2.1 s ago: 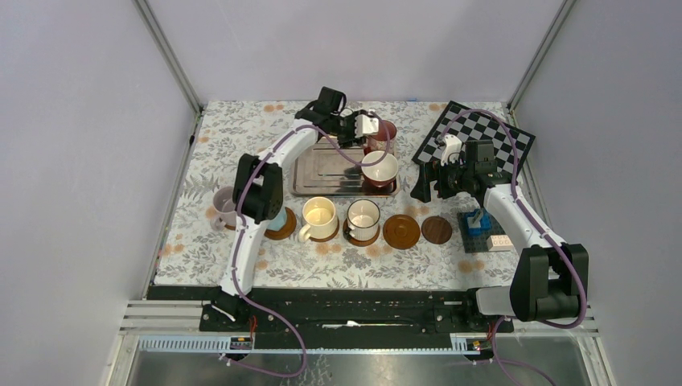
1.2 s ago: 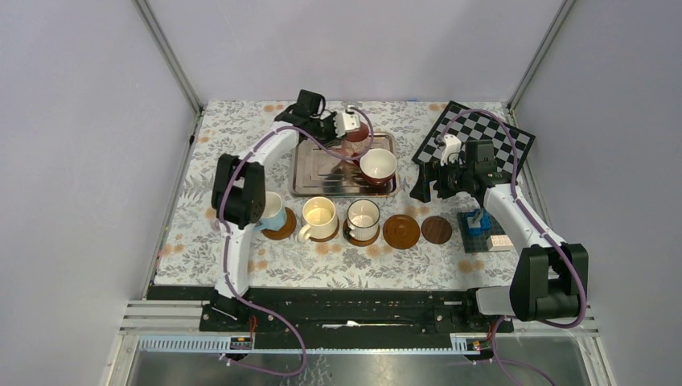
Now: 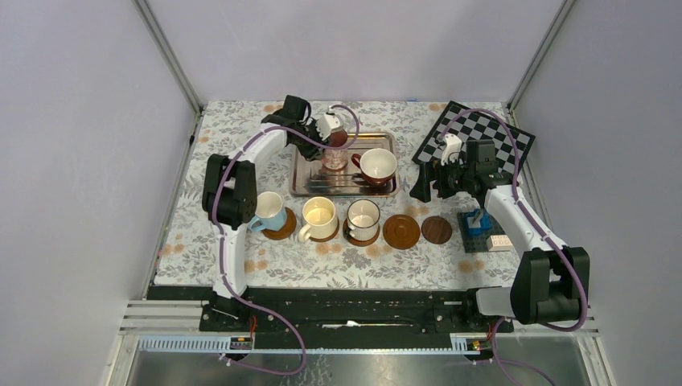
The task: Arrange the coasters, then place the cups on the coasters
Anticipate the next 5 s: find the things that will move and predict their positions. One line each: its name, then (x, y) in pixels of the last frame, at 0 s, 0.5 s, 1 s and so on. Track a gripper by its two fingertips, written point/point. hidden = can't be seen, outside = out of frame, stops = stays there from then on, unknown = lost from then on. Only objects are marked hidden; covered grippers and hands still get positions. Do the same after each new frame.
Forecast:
pink patterned mug: (335, 149) (334, 146) (338, 117) (391, 162) (411, 214) (409, 217) stops
robot's left gripper: (319, 151)/(323, 158) (320, 153)/(323, 157) (317, 124)/(322, 127) (383, 181)/(388, 186) (392, 222)/(397, 227) (396, 225)/(400, 229) (387, 227)/(392, 232) (390, 228)/(395, 233) (390, 229)/(395, 233) (387, 225)/(398, 236) (384, 229)/(404, 256)
robot's right gripper: (411, 193)/(433, 186) (412, 193)/(434, 186) (415, 192)/(438, 184) (440, 156)/(468, 157) (458, 153)/(486, 160) (454, 159)/(482, 166) (452, 162)/(479, 168) stops

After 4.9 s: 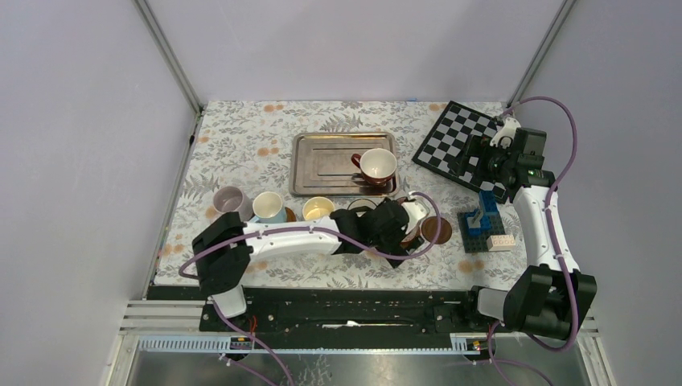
dark red cup with white interior: (377, 167) (377, 167) (377, 167) (377, 167) (381, 166) (382, 164) (385, 160) (388, 158) stops
robot's left gripper: (384, 228)/(404, 253) (380, 185)/(397, 211) (337, 130)/(346, 156) (349, 141)/(351, 164) (363, 150)/(363, 166) (364, 166)/(364, 170) (367, 165)/(368, 168) (371, 165)/(374, 169) (375, 161)/(383, 171) (380, 165)/(386, 171) (375, 165)/(383, 172)
robot's right gripper: (449, 164)/(475, 168) (445, 165)/(470, 168) (439, 170)/(462, 171) (437, 172)/(460, 172) (437, 172)/(459, 173) (437, 173)/(459, 173) (437, 173)/(459, 173) (441, 170)/(464, 173) (443, 162)/(468, 164) (432, 163)/(457, 163) (432, 161)/(457, 162)

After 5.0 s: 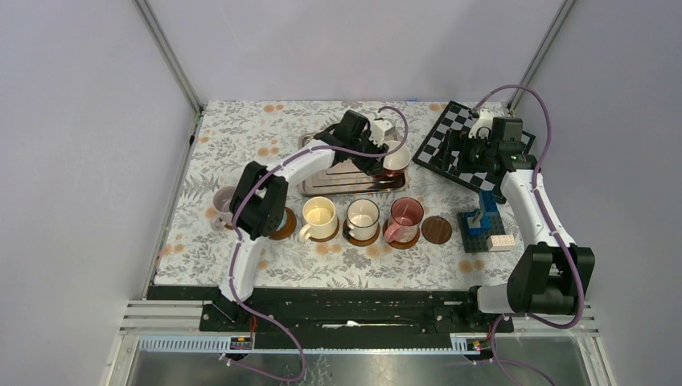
dark red cup with white interior: (392, 159) (394, 157) (393, 156) (391, 130) (431, 141) (457, 192) (455, 203) (454, 210) (453, 216) stops
robot's left gripper: (375, 165)/(382, 172) (379, 168)/(383, 172) (378, 169)/(381, 171) (374, 148)/(378, 151) (403, 131)/(407, 134) (432, 201)/(436, 205) (431, 214)/(435, 218) (435, 221)/(439, 224) (436, 227)/(441, 230) (432, 230)/(436, 233) (435, 234)/(439, 237)
robot's right gripper: (431, 161)/(457, 162) (436, 159)/(462, 160) (446, 157)/(473, 161) (459, 151)/(486, 158) (480, 142)/(506, 153) (500, 135)/(524, 151) stops

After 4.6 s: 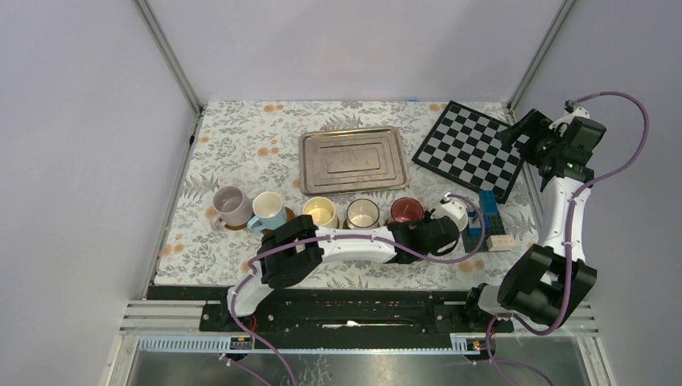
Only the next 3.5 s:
robot's left gripper: (432, 231)/(436, 235) (435, 234)/(440, 237) (436, 236)/(443, 240) (429, 238)/(443, 247) (429, 240)/(445, 250) (431, 233)/(450, 247) (393, 168)/(422, 182) (282, 118)/(309, 118)
robot's right gripper: (500, 133)/(524, 149) (500, 133)/(524, 149) (500, 133)/(524, 149) (499, 134)/(523, 150) (498, 134)/(521, 150) (495, 134)/(518, 149) (489, 126)/(513, 138) (449, 129)/(475, 131)

